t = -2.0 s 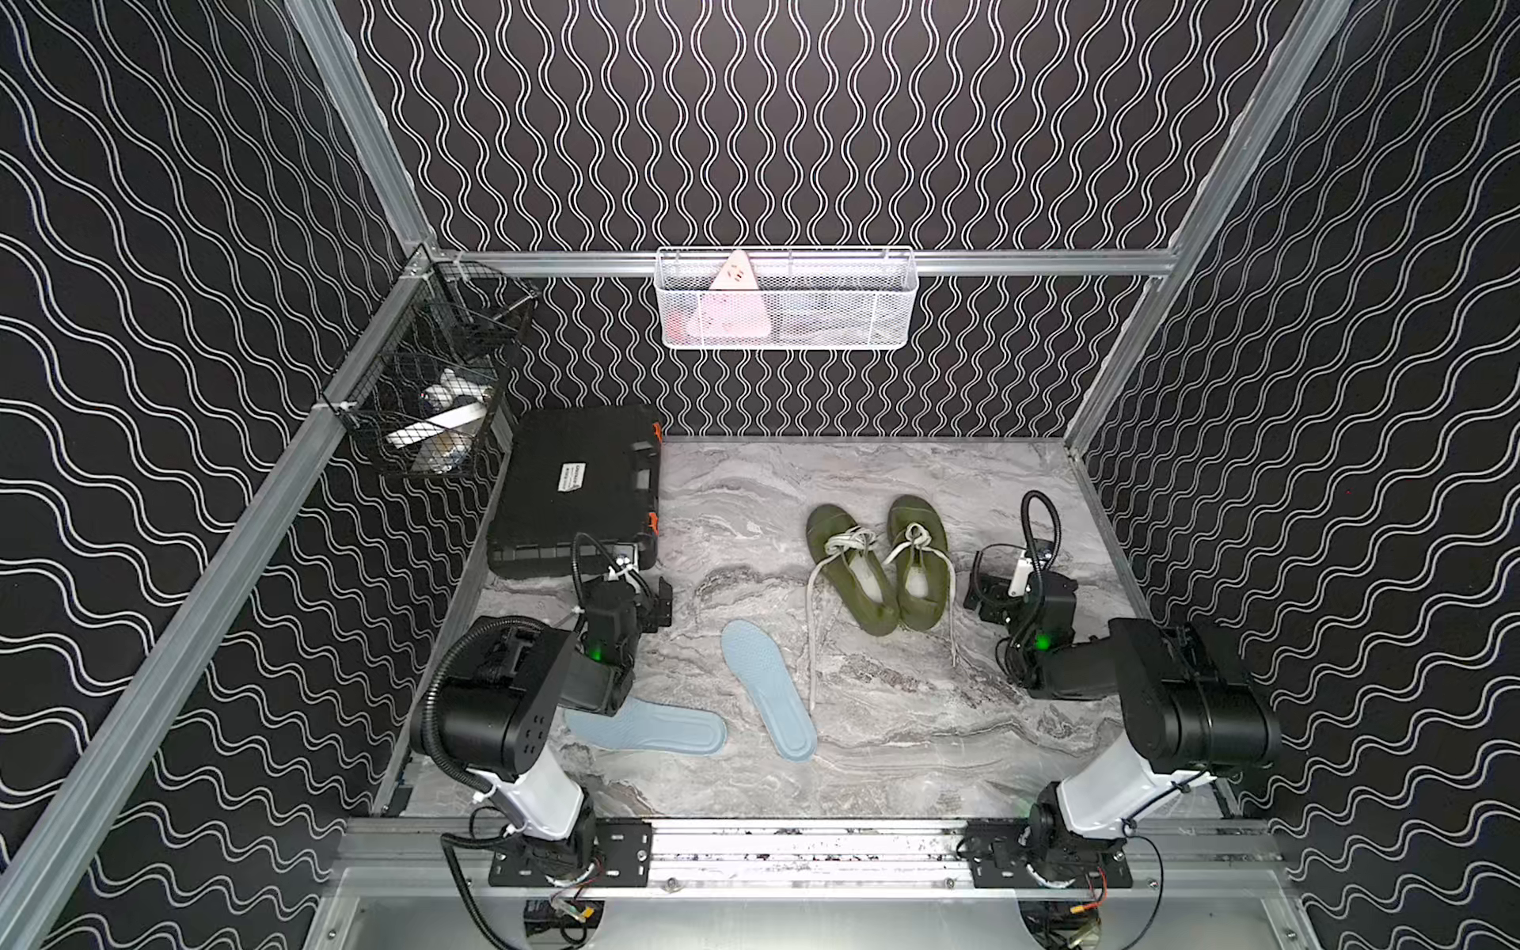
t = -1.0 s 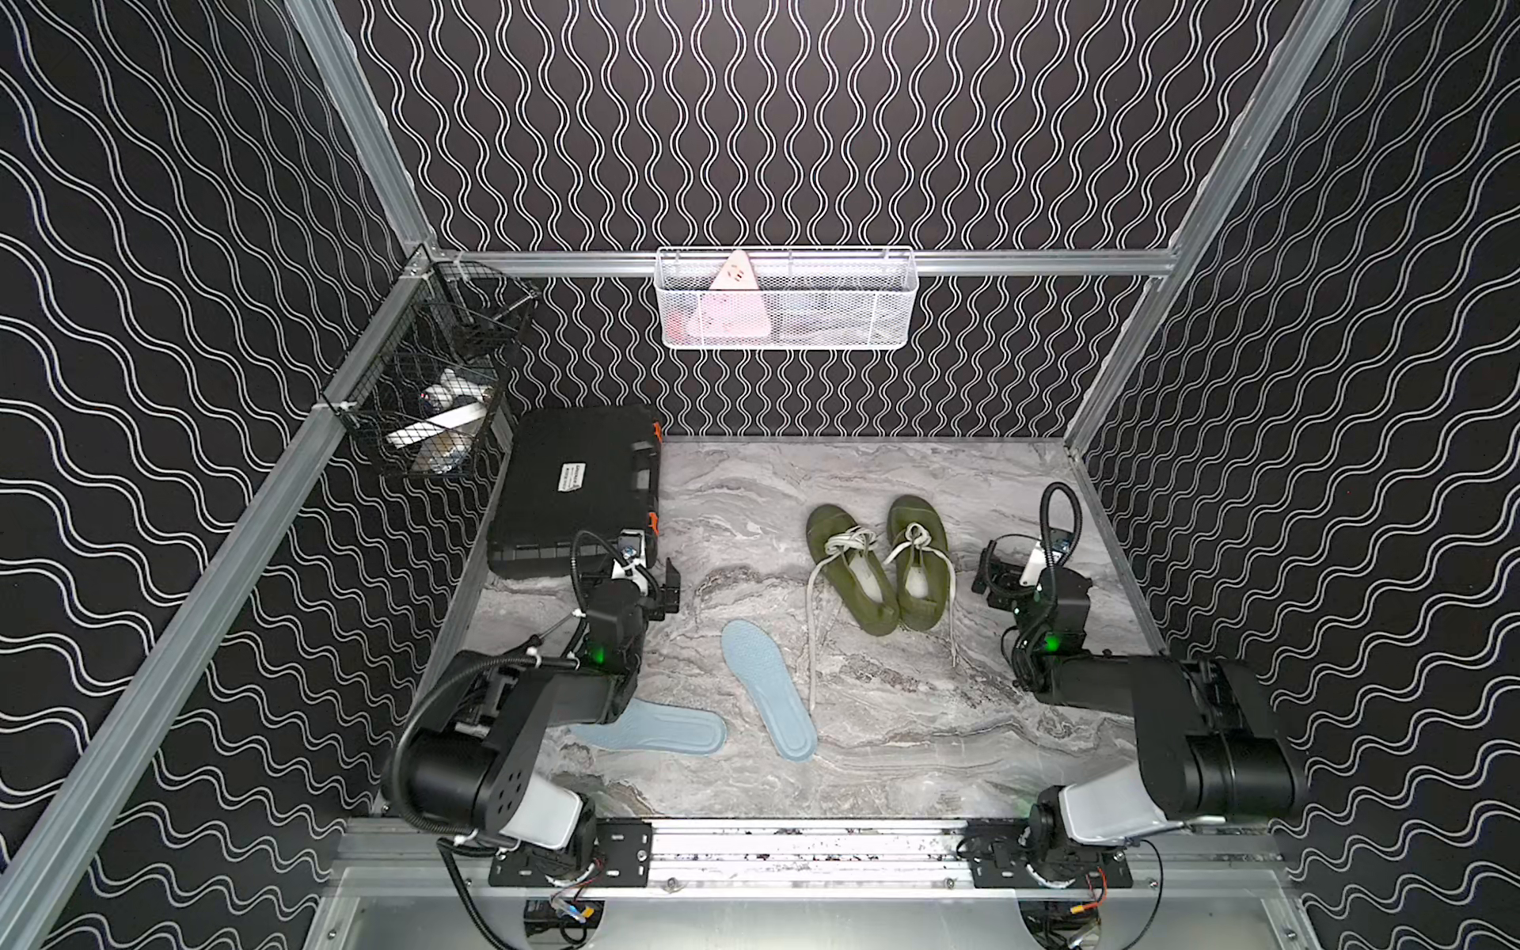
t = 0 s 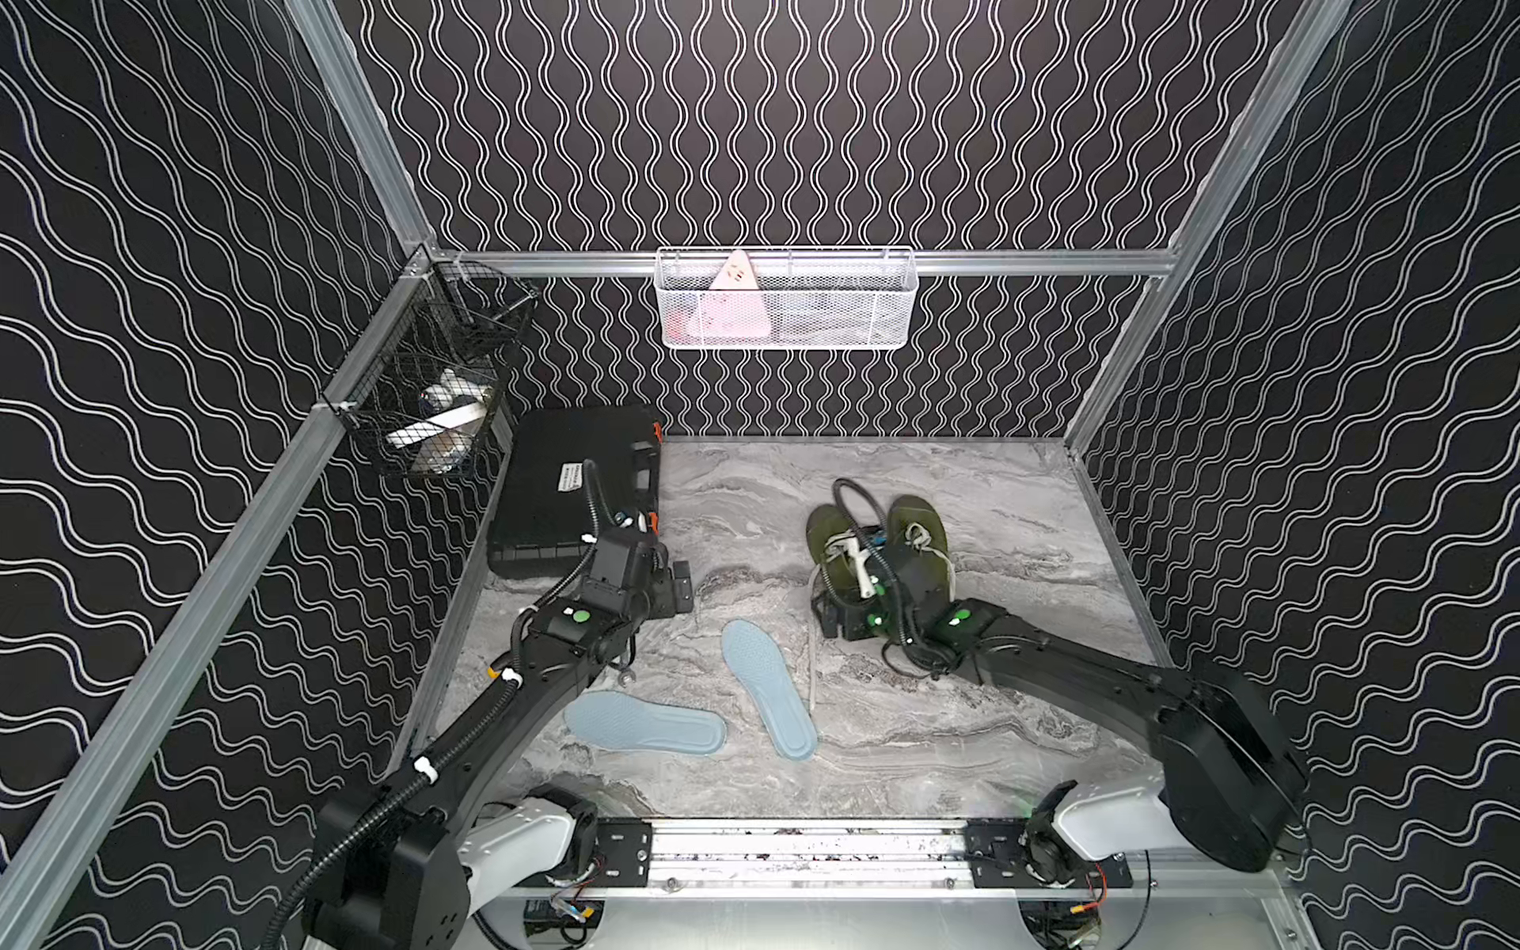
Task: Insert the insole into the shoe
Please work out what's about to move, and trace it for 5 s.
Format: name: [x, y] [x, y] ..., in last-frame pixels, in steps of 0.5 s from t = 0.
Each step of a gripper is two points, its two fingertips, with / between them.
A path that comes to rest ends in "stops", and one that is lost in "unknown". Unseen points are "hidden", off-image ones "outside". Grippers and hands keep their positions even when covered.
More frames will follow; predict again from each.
light blue insole: [646, 724] [646, 724] [646, 724] [646, 724] [676, 691] [744, 611] [844, 558] [850, 568] [846, 570] stops
robot's left gripper: [622, 581]/[684, 576] [596, 637]/[639, 603] [589, 643]/[621, 603] [587, 645]/[619, 604] [592, 622]/[619, 586] [663, 587]/[686, 561] [779, 574]/[798, 558] [822, 560]/[834, 547] stops
robot's right gripper: [814, 603]/[863, 596] [716, 673]/[743, 653] [690, 716]/[708, 691] [684, 723]/[690, 712] [712, 697]/[712, 697] [781, 624]/[781, 624] [884, 582]/[885, 582] [885, 591]/[886, 591] [864, 597]/[900, 592] [834, 591]/[878, 580] [816, 596]/[862, 582]

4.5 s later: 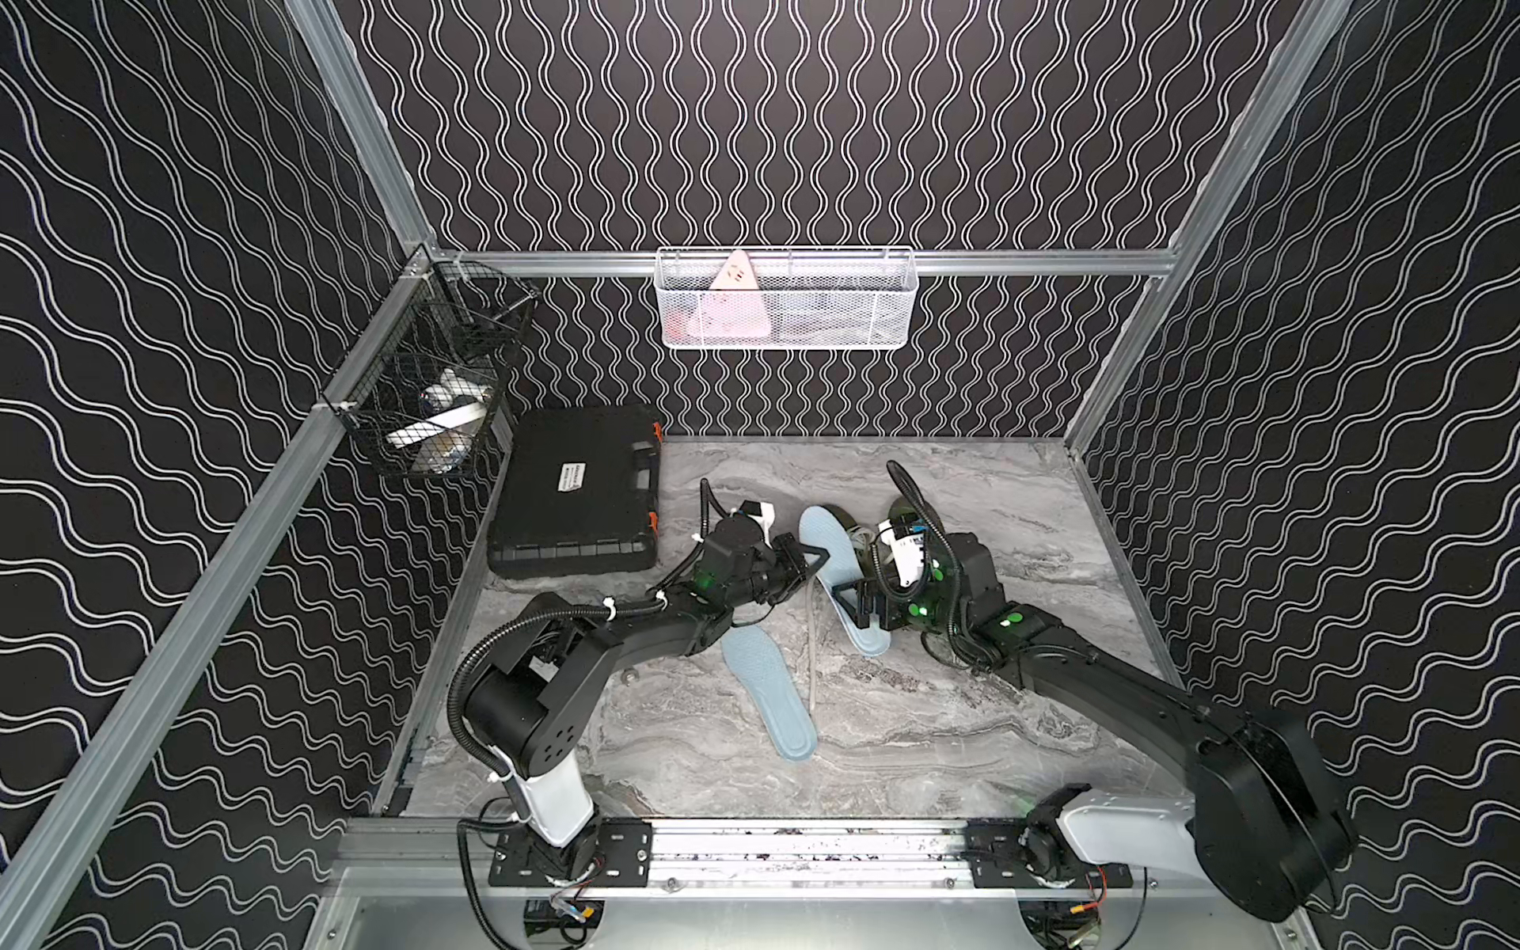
light blue insole: [843, 579] [842, 580] [841, 581] [868, 581] [914, 581] [960, 580] [979, 580] [981, 582] stops
robot's left gripper: [826, 556]/[828, 555] [825, 556]/[826, 554] [821, 561]/[823, 559] [818, 566]/[831, 548] [809, 542]/[833, 540] [835, 558]/[851, 570] [844, 560]/[860, 576] [848, 552]/[863, 568] [851, 542]/[864, 556] [864, 534]/[865, 536] [839, 549]/[841, 550]
robot's right gripper: [834, 591]/[878, 580] [816, 596]/[862, 582] [820, 593]/[852, 582] [834, 588]/[853, 582] [905, 584]/[927, 582] [946, 584]/[968, 585] [955, 587]/[976, 588] [955, 588]/[977, 589] [956, 589]/[978, 590] [958, 594]/[979, 594] [963, 602]/[981, 601]

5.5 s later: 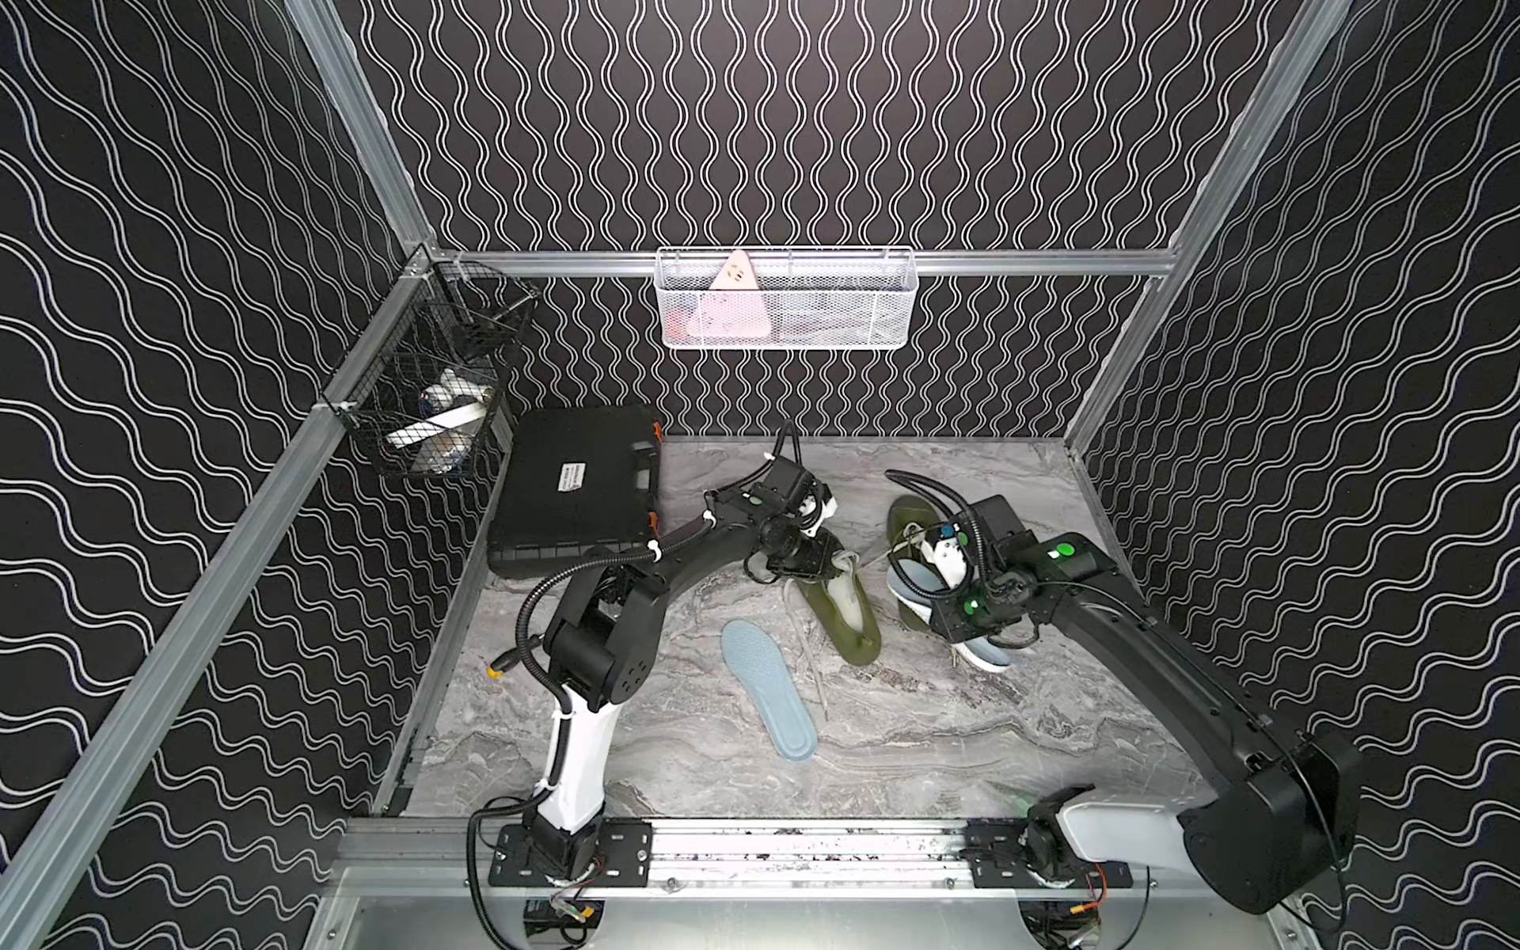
light blue insole: [945, 617] [907, 627] [900, 634] [894, 640] [896, 638] [905, 629] [910, 627] [907, 625] [900, 624] [887, 619] [882, 616]
robot's right gripper: [932, 626]/[949, 621] [895, 638]/[911, 630] [887, 647]/[901, 641] [881, 656]/[895, 650] [890, 644]/[904, 640] [902, 639]/[914, 633] [911, 638]/[921, 628] [917, 636]/[923, 626] [921, 629]/[926, 619] [920, 630]/[925, 620] [909, 629]/[912, 620]

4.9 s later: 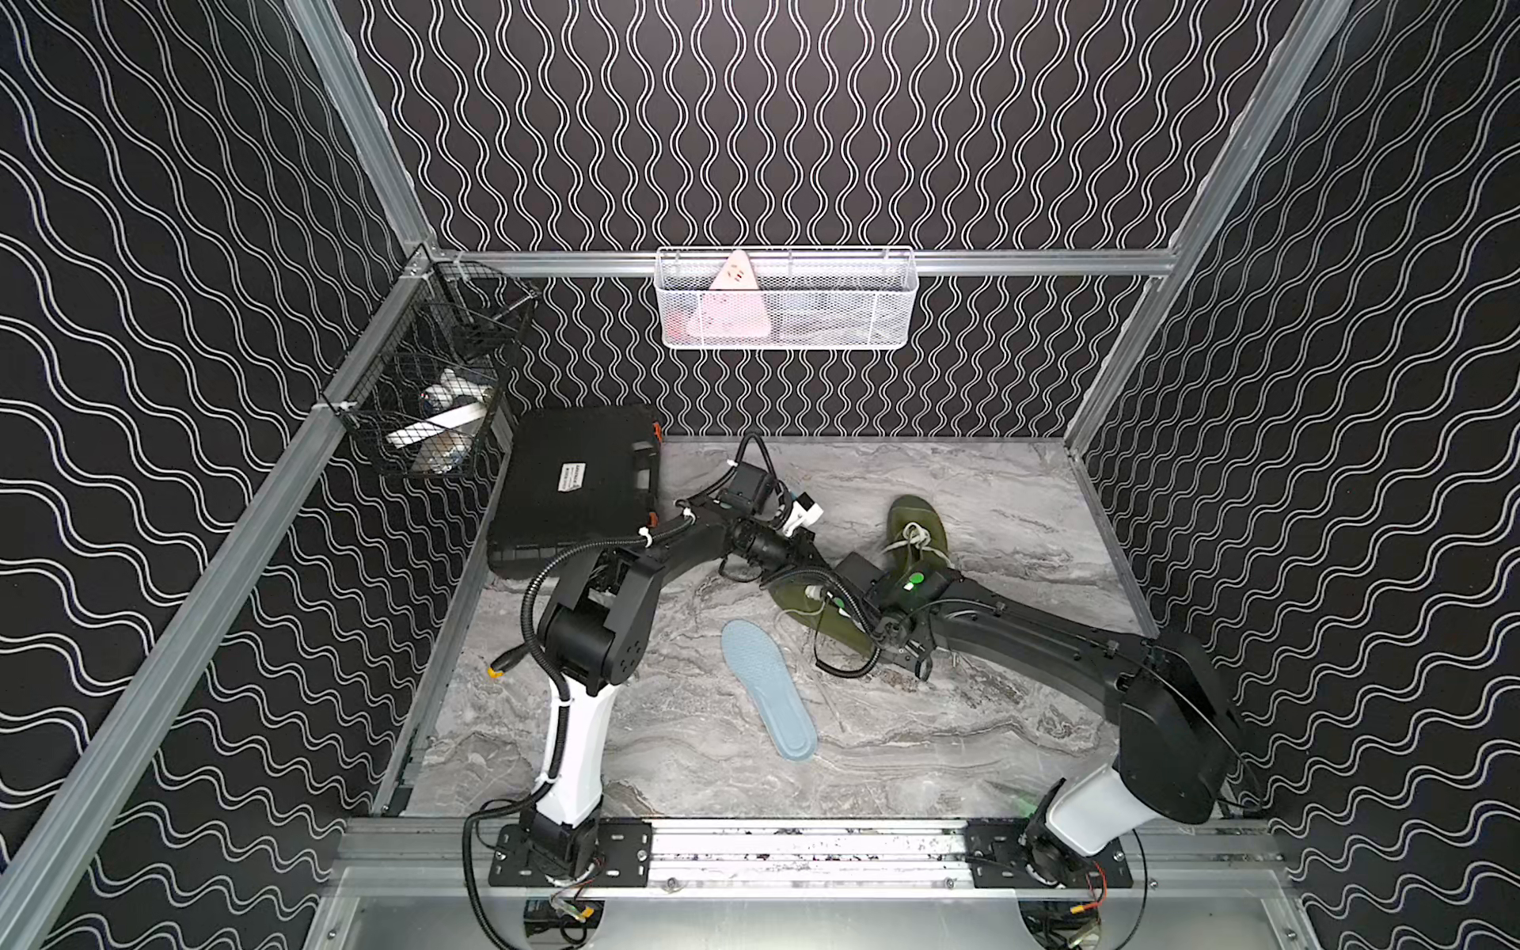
robot's right gripper: [911, 630]/[914, 621] [892, 629]/[897, 620] [887, 636]/[893, 628] [873, 633]/[881, 627] [874, 626]/[884, 622] [873, 627]/[882, 624] [861, 632]/[869, 629] [866, 636]/[872, 632] [860, 636]/[868, 630] [849, 626]/[860, 617] [847, 637]/[891, 606]

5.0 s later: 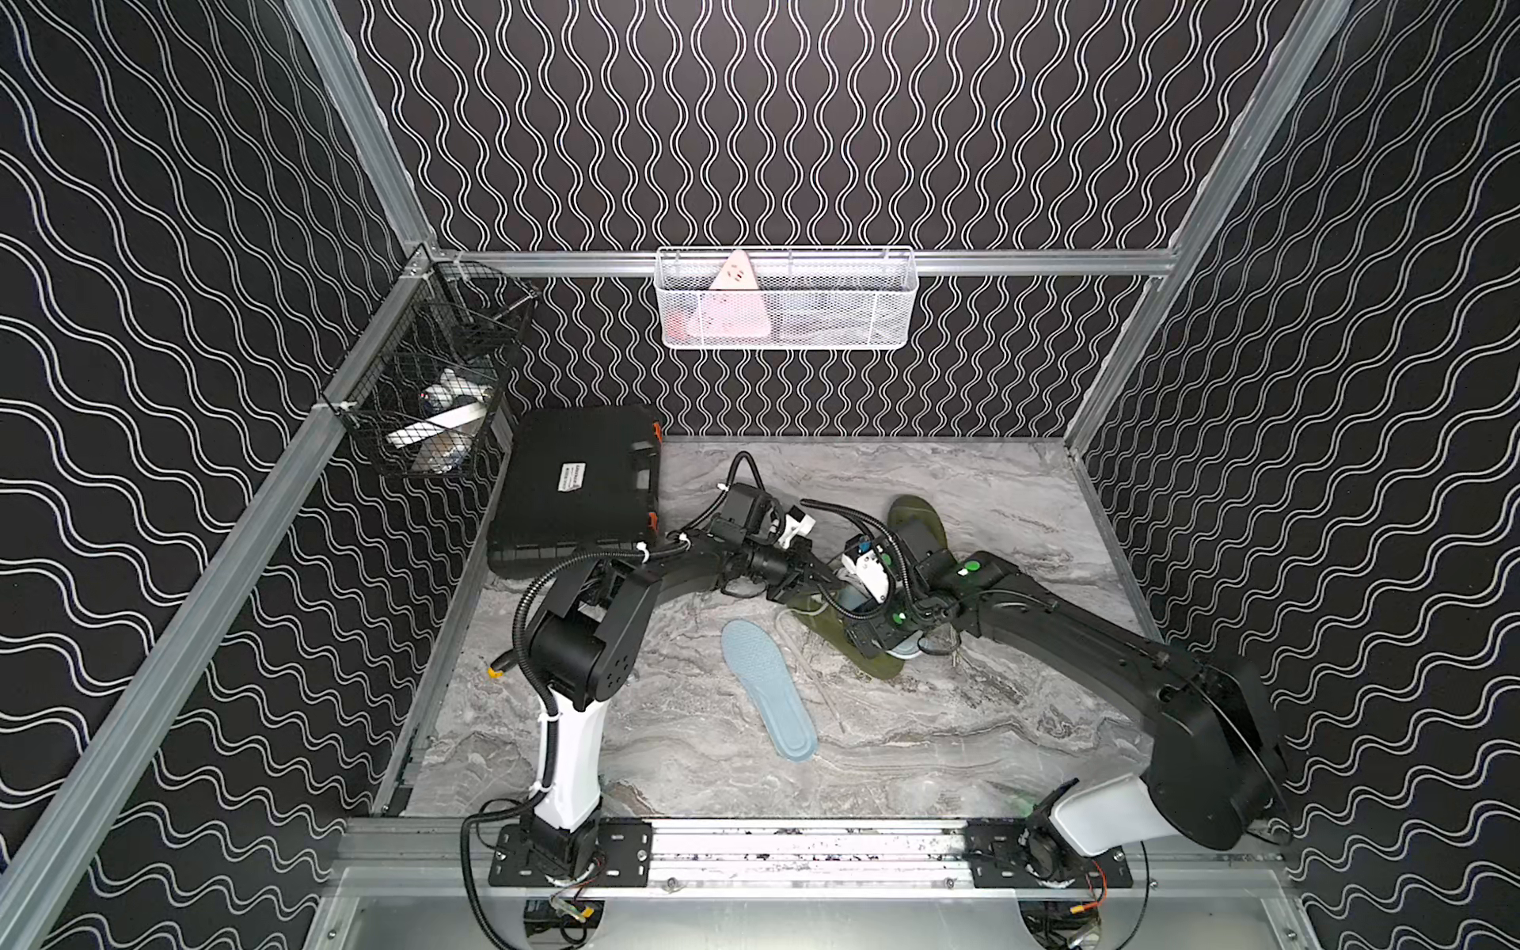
robot's right gripper: [847, 637]/[891, 606] [868, 653]/[916, 627] [874, 648]/[896, 635] [880, 641]/[881, 641] [871, 630]/[873, 629] [859, 624]/[860, 622] [857, 633]/[863, 627] [854, 633]/[896, 607] [872, 610]/[908, 616] [877, 630]/[901, 639] [878, 626]/[880, 626]

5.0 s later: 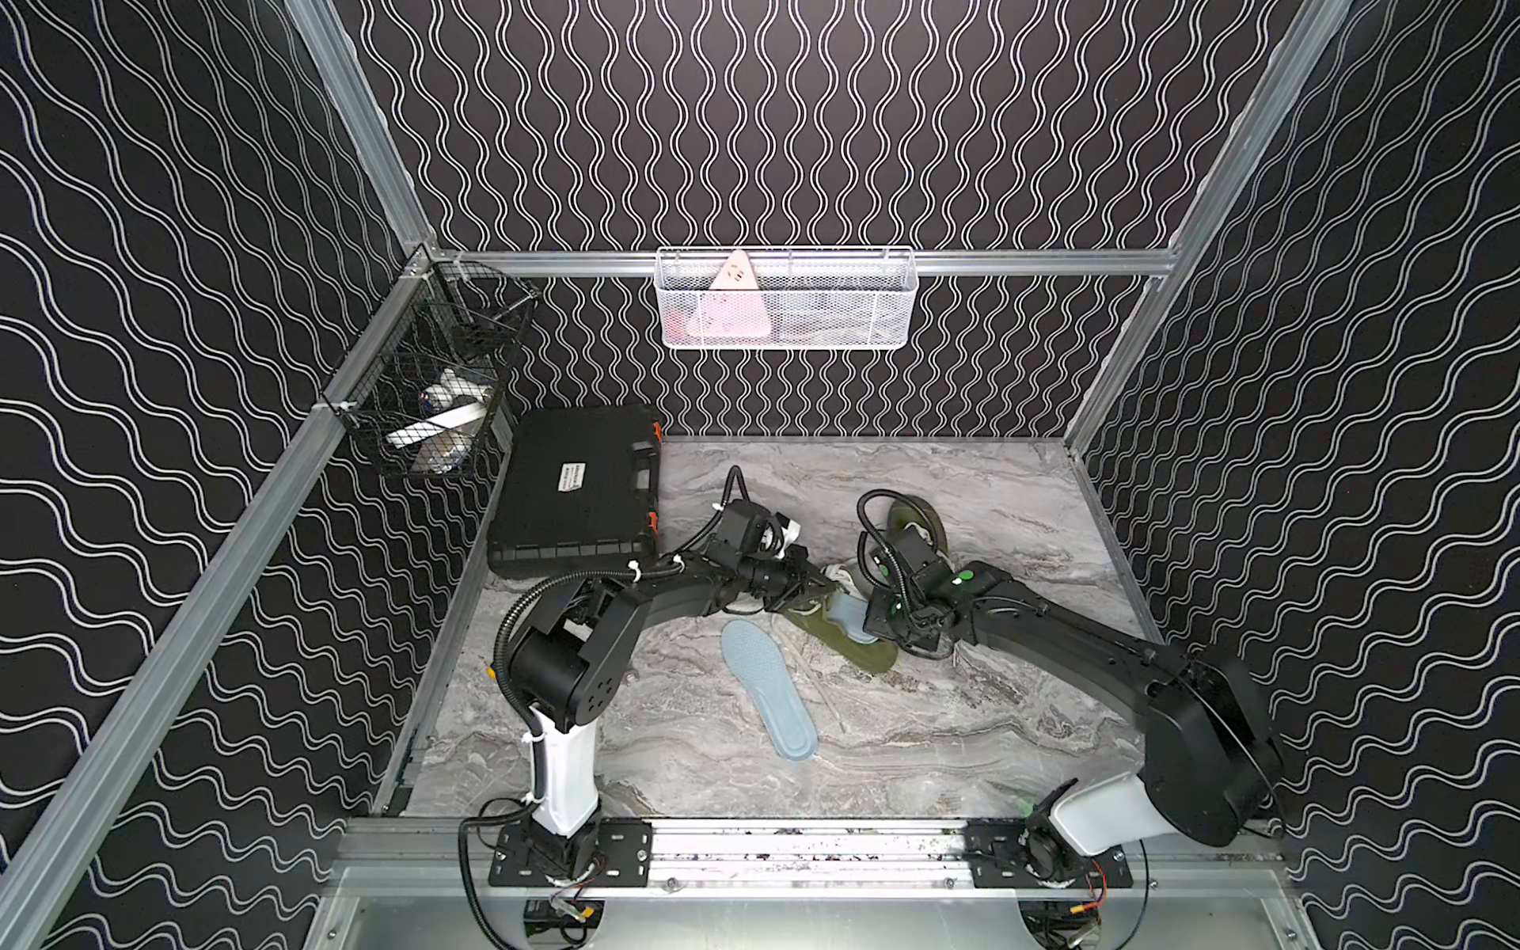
light blue insole: [841, 610] [839, 610] [840, 609] [844, 607] [845, 605] [844, 604] [843, 603] [827, 584] [821, 560] [833, 551] [851, 559]
olive green shoe: [834, 620] [834, 618] [835, 617] [839, 616] [841, 614] [841, 612] [841, 611] [823, 591] [816, 566] [829, 555] [849, 561]
robot's left gripper: [834, 589]/[835, 588] [832, 592]/[833, 591] [832, 593]/[833, 592] [831, 592]/[832, 591] [830, 592]/[831, 591] [830, 592]/[831, 591] [830, 591]/[831, 590] [819, 571]/[821, 571] [800, 545]/[801, 546] [829, 527]/[831, 528] [836, 513]/[851, 532]
robot's right gripper: [878, 626]/[880, 626] [864, 628]/[865, 628] [883, 637]/[884, 637] [865, 610]/[896, 614] [885, 625]/[891, 626] [871, 617]/[875, 617] [890, 626]/[896, 626] [900, 593]/[912, 595] [910, 606]/[931, 609] [921, 606]/[946, 610] [909, 610]/[946, 616]

